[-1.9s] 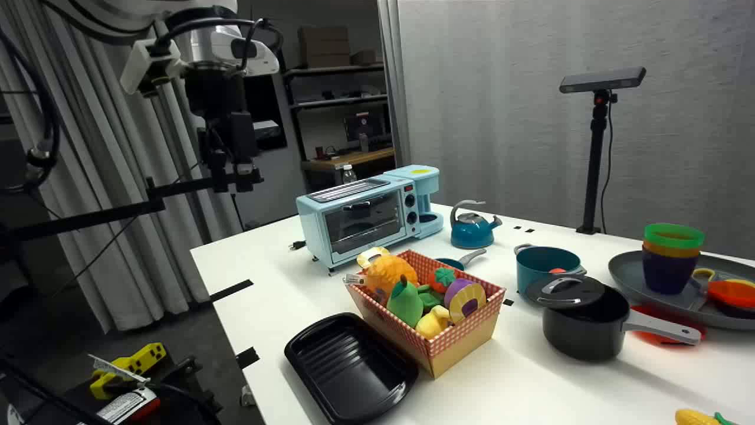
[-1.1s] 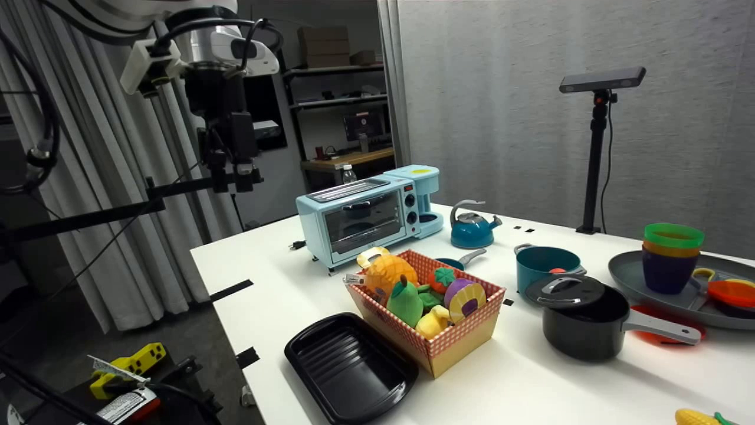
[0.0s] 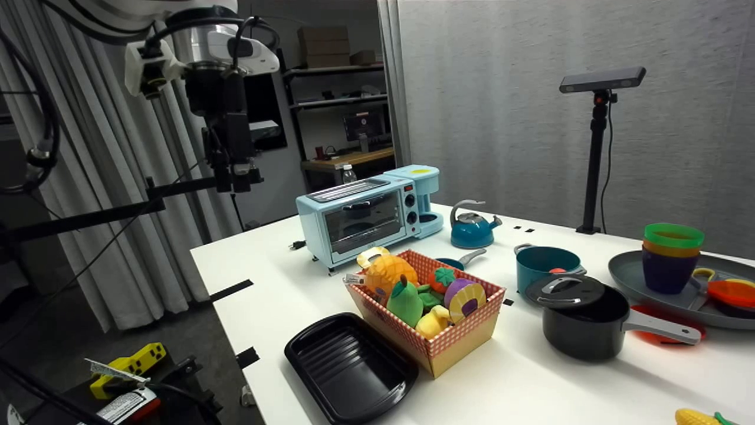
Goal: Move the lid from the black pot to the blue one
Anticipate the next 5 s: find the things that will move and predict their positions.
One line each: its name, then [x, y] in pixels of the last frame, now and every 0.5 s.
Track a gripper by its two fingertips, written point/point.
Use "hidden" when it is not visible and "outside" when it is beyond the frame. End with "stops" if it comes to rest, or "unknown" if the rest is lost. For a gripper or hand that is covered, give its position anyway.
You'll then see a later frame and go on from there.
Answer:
gripper: [224, 191]/[242, 191] [225, 191]/[240, 191] [225, 191]/[239, 191] [229, 190]/[237, 191] [230, 190]/[237, 191] [233, 190]/[235, 191] [235, 190]/[232, 192] [236, 190]/[231, 192] [236, 190]/[231, 192] [248, 192]/[240, 196] [279, 201]/[270, 208]

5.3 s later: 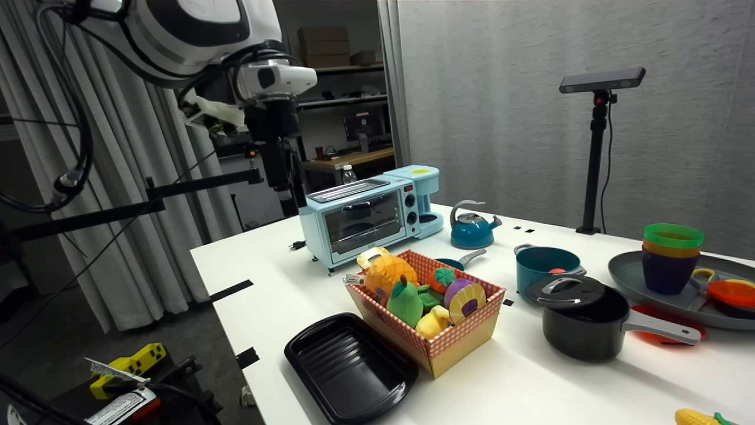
gripper: [300, 208]/[290, 216] [341, 209]/[332, 218] [380, 203]/[382, 211] [409, 201]/[425, 209] [431, 207]/[450, 215] [454, 214]/[475, 222] [480, 221]/[510, 230] [503, 222]/[544, 234] [508, 226]/[551, 237] [514, 245]/[557, 259] [521, 264]/[563, 279]

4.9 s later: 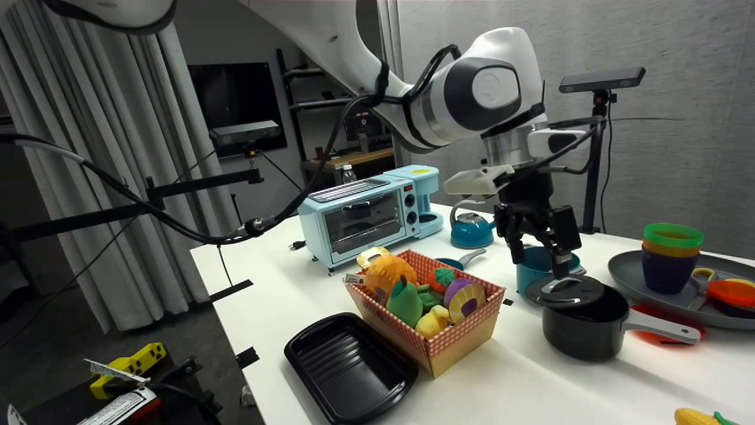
glass pot lid with gray handle: [565, 290] [565, 290] [569, 290] [578, 290] [585, 287] [582, 260] [562, 248] [547, 253] stops
gripper: [519, 262]/[562, 277] [533, 275]/[576, 291] [549, 282]/[586, 295] [570, 279]/[585, 289] [581, 274]/[594, 282] [578, 248]/[591, 254] [559, 238]/[570, 244] [544, 243]/[554, 249] [540, 247]/[551, 252] [543, 247]/[560, 252] [548, 244]/[578, 252]

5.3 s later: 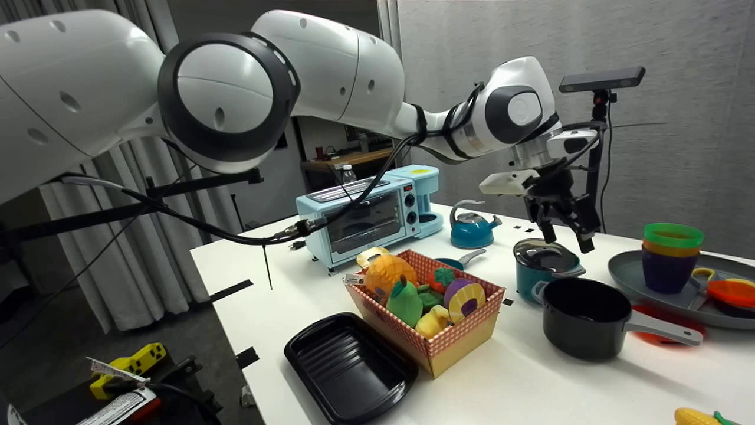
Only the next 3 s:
gripper: [551, 242]/[587, 251] [558, 209]/[598, 215] [572, 174]/[622, 174] [585, 151]/[657, 145] [572, 151]/[658, 144] [547, 159]/[633, 155] [526, 165]/[611, 165]

